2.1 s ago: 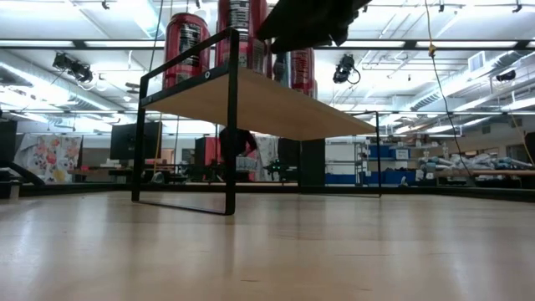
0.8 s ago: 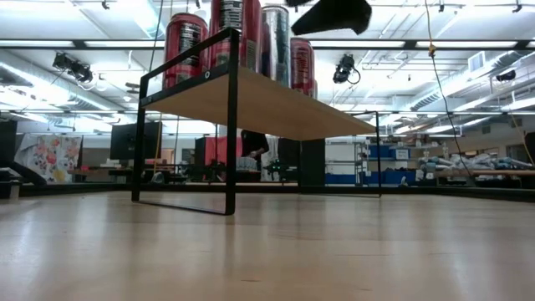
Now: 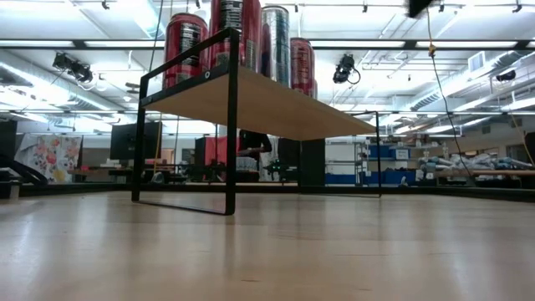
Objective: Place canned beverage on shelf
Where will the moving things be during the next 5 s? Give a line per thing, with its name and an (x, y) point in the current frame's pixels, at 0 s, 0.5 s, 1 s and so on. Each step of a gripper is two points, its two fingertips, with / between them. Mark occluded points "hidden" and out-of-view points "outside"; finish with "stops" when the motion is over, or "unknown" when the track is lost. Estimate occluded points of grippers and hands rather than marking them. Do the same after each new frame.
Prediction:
silver Diet Coke can: hidden hidden hidden hidden hidden (461, 151) (461, 152) (472, 151) stops
robot's right gripper: outside/(413, 15) outside outside outside outside (486, 132)/(434, 136) (477, 136)/(428, 140) (452, 132)/(456, 139) (457, 100)/(470, 114) (461, 117)/(484, 126) (456, 144)/(463, 148)

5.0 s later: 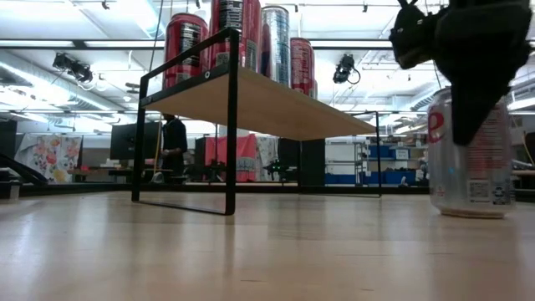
silver Diet Coke can: (471, 151) (450, 146) (428, 112) (403, 91) (376, 90) (349, 90) (338, 89) stops
robot's right gripper: (456, 144)/(463, 148) (432, 138)/(435, 141) (420, 110)/(423, 120) (397, 47)/(405, 54) (348, 55)/(360, 63) (332, 79)/(344, 86) (331, 89)/(343, 96) (327, 88)/(340, 96) (331, 64)/(343, 73) (352, 22)/(363, 39) outside/(365, 7)

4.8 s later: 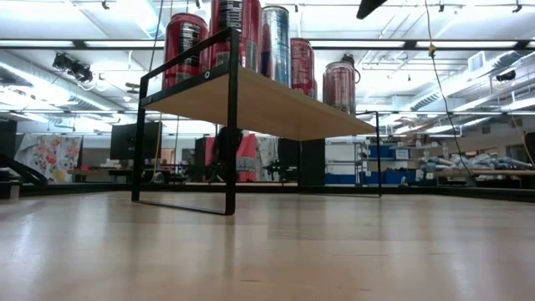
robot's right gripper: outside/(360, 19) outside/(394, 4) outside outside outside outside outside outside outside outside outside/(484, 85)

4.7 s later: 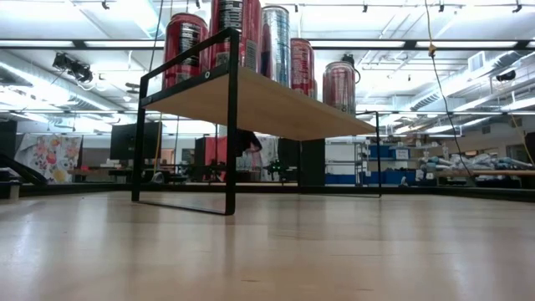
bright red cola can: hidden hidden (364, 43) (346, 60) (336, 71) (329, 77) stops
robot's right gripper: outside (480, 49)/(448, 66) (373, 11)/(372, 23) (328, 51)/(335, 55) (316, 66)/(323, 70) (311, 67)/(319, 73) (308, 75)/(318, 80) (306, 59)/(316, 61) (331, 36)/(338, 40) (358, 49)/(365, 47) (349, 73)/(357, 67)

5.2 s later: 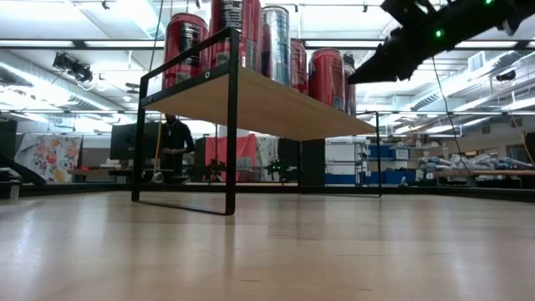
robot's left gripper: outside outside outside outside outside outside outside (227, 19)/(234, 8) (237, 21)/(242, 3) (246, 33)/(251, 15) (241, 37)/(250, 21)
robot's right gripper: (347, 81)/(356, 72) (339, 98)/(347, 90) (330, 98)/(339, 91) (336, 98)/(348, 87) (334, 90)/(348, 81) (330, 27)/(336, 38) outside/(341, 4) outside/(337, 22) (320, 9)/(328, 43) (315, 16)/(324, 41) (314, 17)/(324, 37)

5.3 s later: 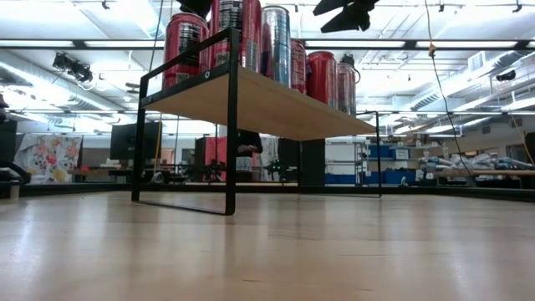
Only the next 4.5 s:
robot's left gripper: (240, 39)/(249, 24) (241, 44)/(250, 29) (243, 53)/(250, 38) (246, 68)/(252, 55) (243, 65)/(248, 52) (235, 52)/(241, 37) (243, 35)/(249, 18) (243, 32)/(248, 15) (241, 27)/(245, 9) (241, 27)/(245, 9)
robot's right gripper: (313, 14)/(321, 32) (316, 5)/(323, 25) outside/(317, 24) (291, 19)/(309, 38) (301, 39)/(320, 53) (330, 38)/(344, 54) (328, 33)/(334, 48) (292, 48)/(305, 61) (297, 56)/(307, 66) (300, 60)/(310, 67)

